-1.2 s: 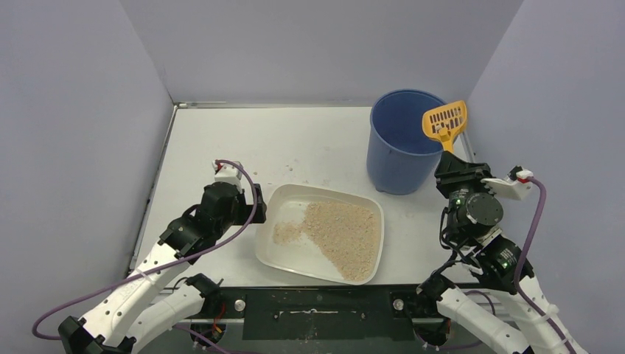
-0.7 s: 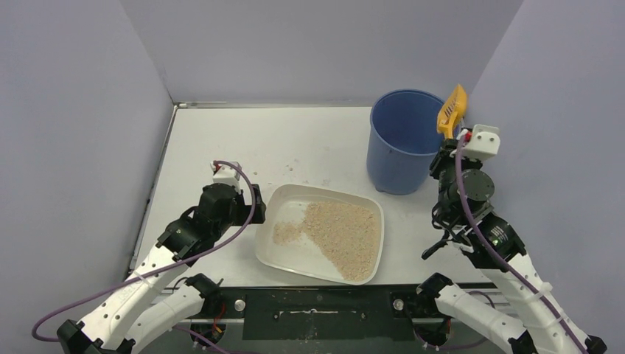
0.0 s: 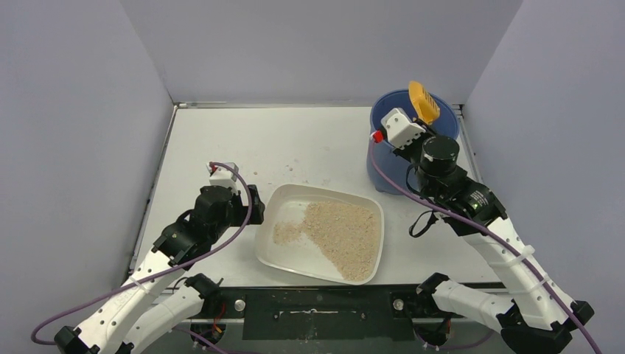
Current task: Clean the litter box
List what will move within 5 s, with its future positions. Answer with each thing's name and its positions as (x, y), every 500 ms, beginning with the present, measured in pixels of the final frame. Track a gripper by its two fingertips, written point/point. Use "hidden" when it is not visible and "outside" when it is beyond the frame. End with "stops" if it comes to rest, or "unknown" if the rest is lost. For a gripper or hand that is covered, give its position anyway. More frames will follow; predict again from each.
yellow slotted litter scoop: (423, 108) (406, 105) (365, 121) (328, 178) (317, 203) (309, 216) (309, 220) stops
robot's right gripper: (424, 131)/(430, 126) (413, 129)/(419, 124) (382, 134)/(388, 131) (350, 184)/(354, 181) (341, 214)/(344, 214) (328, 217)/(331, 218) (323, 215)/(334, 219) (336, 206)/(361, 209) (339, 202)/(366, 201) (338, 203)/(369, 196) (335, 200)/(369, 188)

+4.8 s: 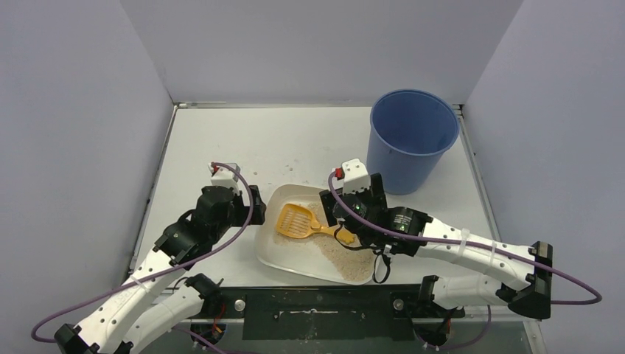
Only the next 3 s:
robot's left gripper: (234, 205)/(265, 205) (240, 184)/(272, 189) (236, 179)/(268, 183) (232, 179)/(264, 183) stops
robot's right gripper: (332, 204)/(366, 192) (352, 178)/(386, 170) (346, 174)/(378, 165) (342, 180)/(376, 169) (347, 178)/(380, 168) (348, 178)/(383, 168) unknown

